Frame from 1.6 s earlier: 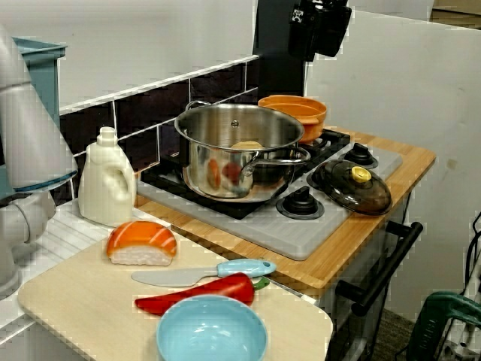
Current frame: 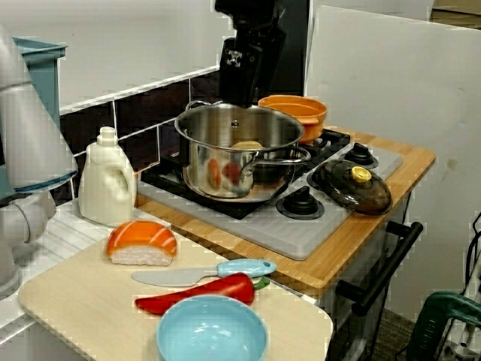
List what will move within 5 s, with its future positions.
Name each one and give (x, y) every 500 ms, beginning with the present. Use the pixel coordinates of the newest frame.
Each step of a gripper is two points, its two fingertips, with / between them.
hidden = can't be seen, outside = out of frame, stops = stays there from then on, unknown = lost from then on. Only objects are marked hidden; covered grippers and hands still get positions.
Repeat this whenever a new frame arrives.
salmon sushi toy: (141, 244) (141, 244) (141, 244) (141, 244) (141, 244) (141, 244) (141, 244) (141, 244) (145, 243) (150, 241) (158, 216)
black robot gripper: (234, 104)/(257, 87) (199, 128)/(223, 110) (164, 153)/(189, 132) (145, 178)/(171, 157) (137, 203)/(162, 184) (136, 219)/(160, 198) (134, 235)/(159, 212) (133, 250)/(157, 226) (137, 252)/(159, 228) (142, 250)/(162, 227) (149, 224)/(169, 203)

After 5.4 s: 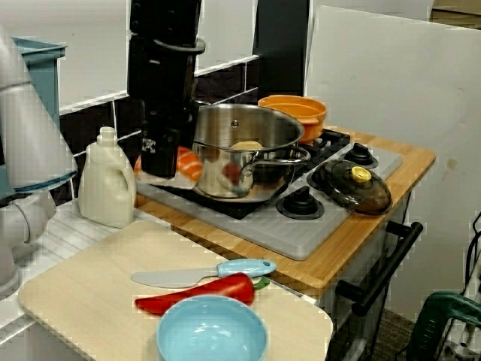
salmon sushi toy: (168, 166) (183, 142) (198, 117) (213, 93) (237, 82) (263, 75) (289, 68) (304, 71) (311, 81) (308, 86) (297, 88)
large steel pot: (240, 152) (245, 150) (251, 147) (256, 145) stops
black robot gripper: (158, 174)/(179, 156) (172, 149)/(194, 131) (186, 124)/(210, 107) (201, 99)/(225, 83) (225, 87)/(249, 73) (252, 78)/(275, 66) (279, 70)/(300, 58) (294, 72)/(315, 62) (301, 83)/(322, 73) (297, 88)/(318, 79) (285, 90)/(307, 80)

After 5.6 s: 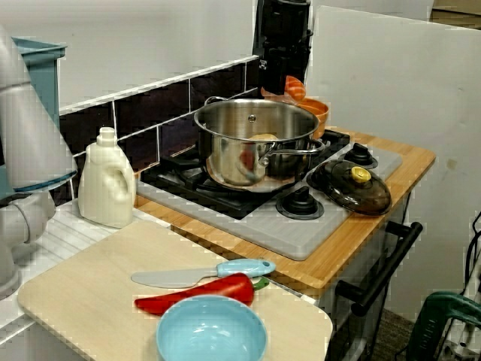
salmon sushi toy: (283, 89) (285, 86) (283, 89) (288, 99) (294, 110) (296, 114) stops
black robot gripper: (271, 92)/(294, 83) (274, 88)/(296, 78) (271, 91)/(293, 81) (276, 96)/(299, 87) (281, 101)/(304, 93) (287, 103)/(312, 94) (295, 102)/(321, 93) (303, 102)/(329, 91) (314, 106)/(340, 94) (328, 117)/(356, 105) (337, 130)/(365, 120)

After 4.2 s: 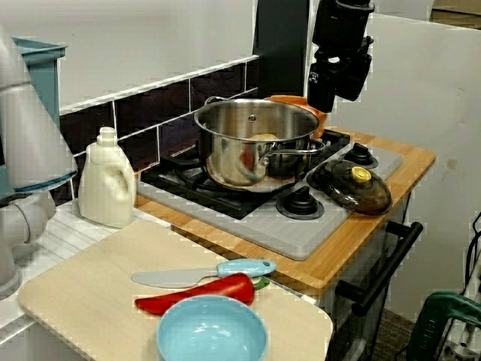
black robot gripper: (319, 111)/(346, 99) (333, 122)/(361, 111) (340, 136)/(368, 126) (346, 149)/(375, 140) (349, 155)/(377, 147) (349, 162)/(377, 155) (349, 168)/(376, 162) (349, 175)/(376, 169) (348, 178)/(375, 171) (347, 180)/(374, 173) (345, 180)/(370, 174)

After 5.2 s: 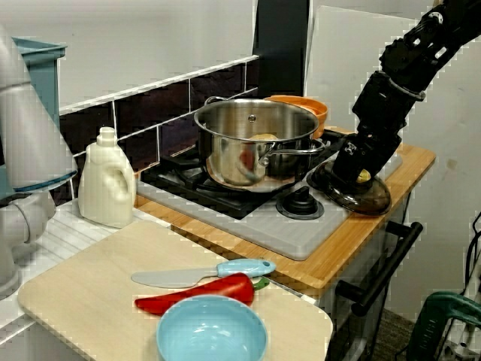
glass lid with yellow knob: (354, 188) (355, 186) (355, 185) (354, 177) (352, 166) (354, 151) (354, 138) (350, 127) (346, 117) (336, 107) (320, 97)
black robot gripper: (344, 180)/(368, 174) (346, 177)/(367, 172) (348, 175)/(366, 169) (347, 166)/(365, 161) (345, 154)/(362, 149) (347, 140)/(364, 134) (346, 127)/(364, 122) (343, 117)/(360, 112) (339, 107)/(357, 102) (328, 97)/(346, 92) (313, 86)/(330, 82)

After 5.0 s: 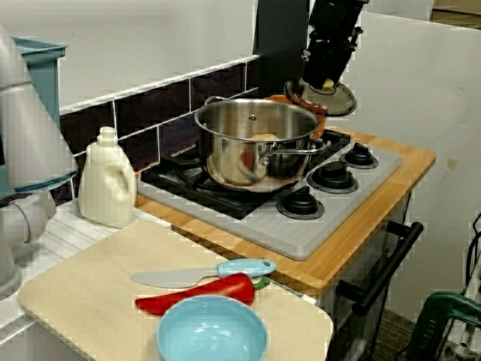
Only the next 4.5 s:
glass lid with yellow knob: (320, 97) (310, 93) (301, 89) (299, 92) (297, 94) (297, 97) (296, 100) stops
black robot gripper: (313, 86)/(330, 82) (302, 83)/(320, 79) (291, 80)/(310, 75) (289, 83)/(307, 78) (286, 87)/(305, 81) (285, 90)/(305, 84) (284, 93)/(307, 87) (283, 96)/(309, 90) (283, 98)/(309, 93) (283, 100)/(309, 94)

